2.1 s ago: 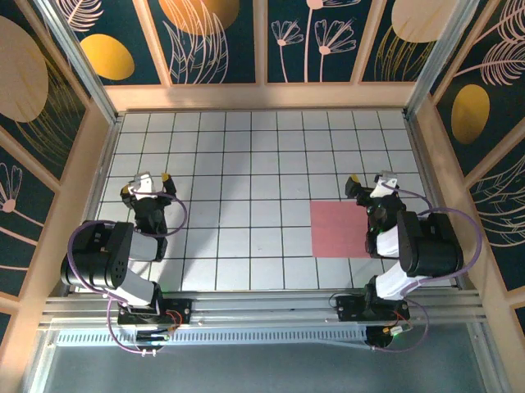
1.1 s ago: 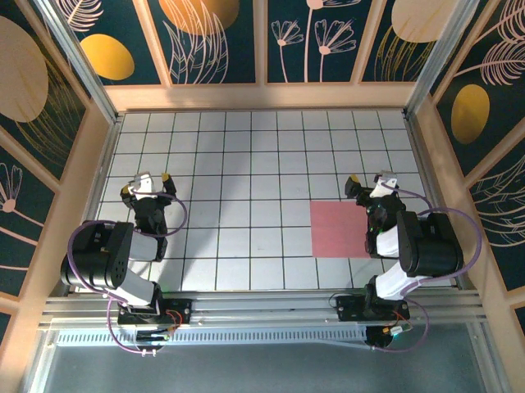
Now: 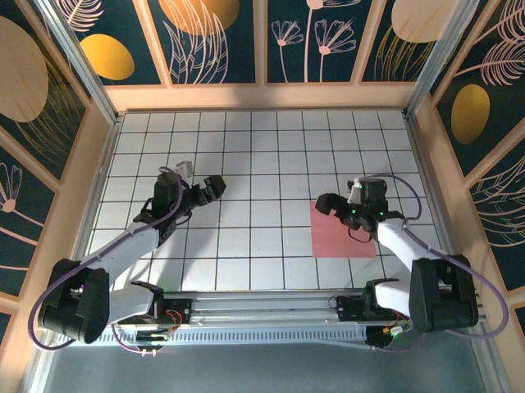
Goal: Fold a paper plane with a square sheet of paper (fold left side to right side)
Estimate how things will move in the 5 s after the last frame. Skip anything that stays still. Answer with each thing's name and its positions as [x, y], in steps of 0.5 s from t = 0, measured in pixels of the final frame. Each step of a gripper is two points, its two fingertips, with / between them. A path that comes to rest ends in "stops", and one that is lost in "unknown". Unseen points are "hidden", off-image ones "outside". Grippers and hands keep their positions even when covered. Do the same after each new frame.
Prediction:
pink square paper sheet: [343, 229] [324, 228] [302, 225] [294, 222] stops
robot's left gripper: [201, 189]/[221, 180] [201, 193]/[222, 183] [196, 188]/[218, 177] [199, 189]/[219, 179] [247, 209]/[260, 206] [273, 228]/[284, 226] [270, 232]/[280, 231] stops
robot's right gripper: [318, 204]/[337, 214] [295, 215]/[313, 224] [259, 203]/[277, 215] [248, 198]/[267, 209] [293, 184]/[317, 191] [294, 199]/[320, 203] [292, 204]/[318, 206] [288, 211]/[313, 212] [298, 203]/[322, 206] [297, 200]/[322, 199] [292, 203]/[317, 200]

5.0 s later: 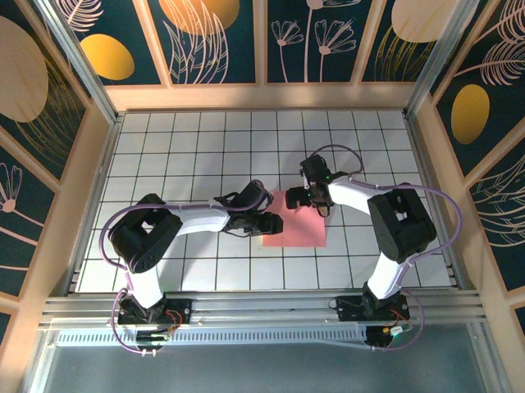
pink square paper sheet: [294, 218] [293, 219] [290, 219] [287, 203] [285, 186] [280, 176] [273, 174] [273, 174] [272, 182] [265, 211] [263, 214]
robot's left gripper: [269, 230]/[280, 229] [268, 229]/[280, 228] [253, 202]/[268, 198] [220, 199]/[231, 191] [224, 182]/[231, 180] [240, 174]/[242, 177] [253, 170]/[253, 176] [255, 175]/[256, 177] [255, 181]/[255, 181] [246, 213]/[246, 213] [242, 216]/[242, 216]
robot's right gripper: [292, 203]/[317, 201] [292, 208]/[310, 205] [295, 208]/[302, 208] [290, 197]/[294, 198] [282, 171]/[284, 171] [275, 162]/[276, 162] [271, 159]/[272, 159] [277, 159]/[277, 159] [286, 157]/[293, 158] [297, 179]/[303, 182] [284, 201]/[284, 201]

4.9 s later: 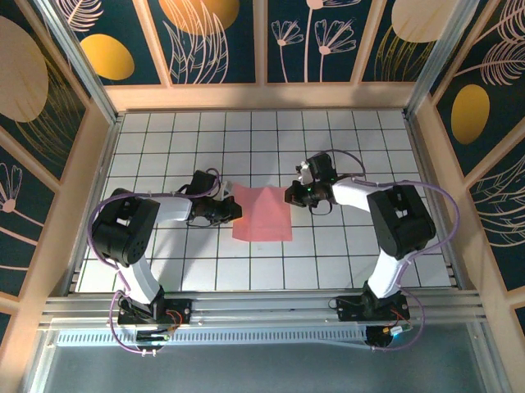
pink square paper sheet: [262, 214] [263, 213] [272, 212] [273, 213] stops
robot's left gripper: [242, 216]/[242, 216] [240, 212]/[249, 208] [255, 204]/[265, 200] [269, 210]/[273, 208] [270, 208]/[270, 208] [270, 208]/[270, 208] [265, 207]/[270, 205] [256, 206]/[266, 204] [261, 209]/[269, 207] stops
robot's right gripper: [285, 200]/[285, 200] [286, 205]/[286, 205] [286, 205]/[286, 205] [284, 205]/[285, 205] [290, 192]/[294, 194] [276, 200]/[284, 203] [278, 205]/[278, 205] [283, 208]/[283, 208] [283, 208]/[284, 209] [292, 200]/[301, 203] [304, 195]/[314, 198]

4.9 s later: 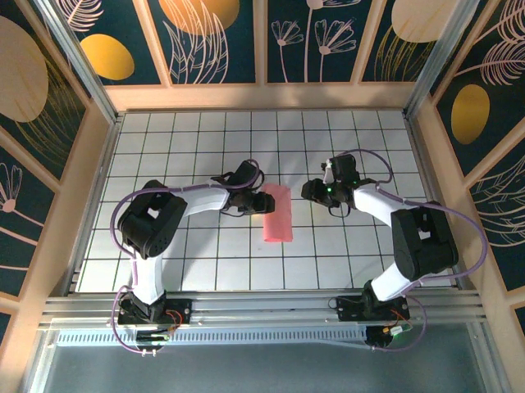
robot's left gripper: [261, 210]/[272, 209] [261, 210]/[272, 210] [261, 210]/[272, 211] [261, 210]/[272, 211] [261, 210]/[272, 211] [261, 211]/[273, 211] [261, 211]/[272, 211] [261, 211]/[272, 211] [261, 210]/[272, 211] [251, 197]/[267, 197] [272, 206]/[274, 206]
robot's right gripper: [303, 194]/[314, 198] [304, 196]/[314, 200] [304, 196]/[315, 200] [303, 197]/[313, 200] [303, 197]/[313, 200] [302, 197]/[313, 201] [301, 198]/[311, 202] [287, 210]/[288, 210] [286, 215]/[286, 215] stops

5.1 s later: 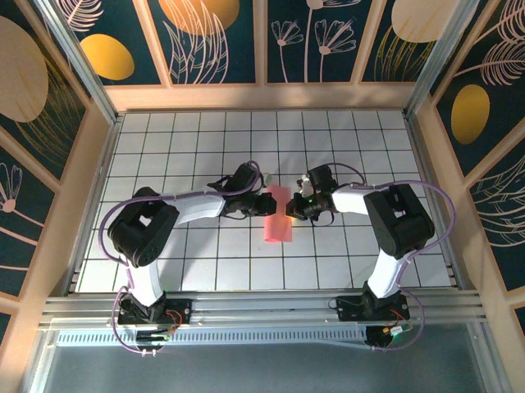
robot's left gripper: [273, 209]/[275, 209] [266, 213]/[267, 213] [263, 215]/[263, 215] [264, 208]/[264, 208] [272, 214]/[272, 214] [271, 215]/[271, 215] [271, 215]/[271, 215] [271, 215]/[271, 215] [271, 215]/[271, 215] [271, 216]/[271, 216] [267, 225]/[267, 225]
robot's right gripper: [286, 215]/[286, 215] [286, 215]/[286, 215] [286, 215]/[287, 215] [286, 215]/[286, 215] [286, 215]/[286, 216] [286, 215]/[286, 215] [286, 215]/[286, 215] [283, 208]/[283, 208] [275, 206]/[275, 206] stops

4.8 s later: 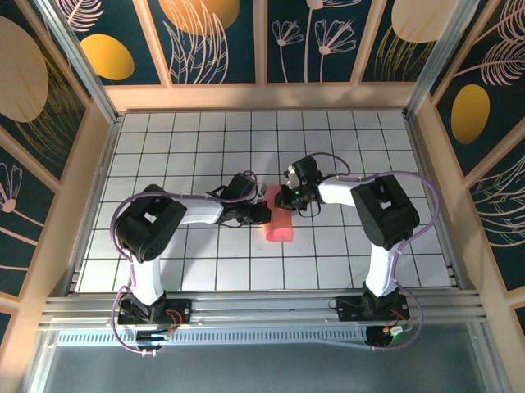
robot's left gripper: [270, 219]/[270, 219] [265, 231]/[265, 231] [275, 218]/[275, 218] [271, 230]/[271, 230] [268, 237]/[268, 237] [264, 243]/[264, 243] [270, 215]/[271, 215] [270, 221]/[270, 221] [272, 222]/[272, 222] stops
robot's right gripper: [276, 206]/[276, 206] [276, 206]/[276, 206] [276, 206]/[276, 206] [276, 206]/[276, 206] [276, 206]/[276, 206] [276, 206]/[276, 206] [276, 206]/[276, 206] [276, 206]/[276, 206] [284, 194]/[284, 194] [284, 227]/[284, 227] [283, 230]/[283, 230]

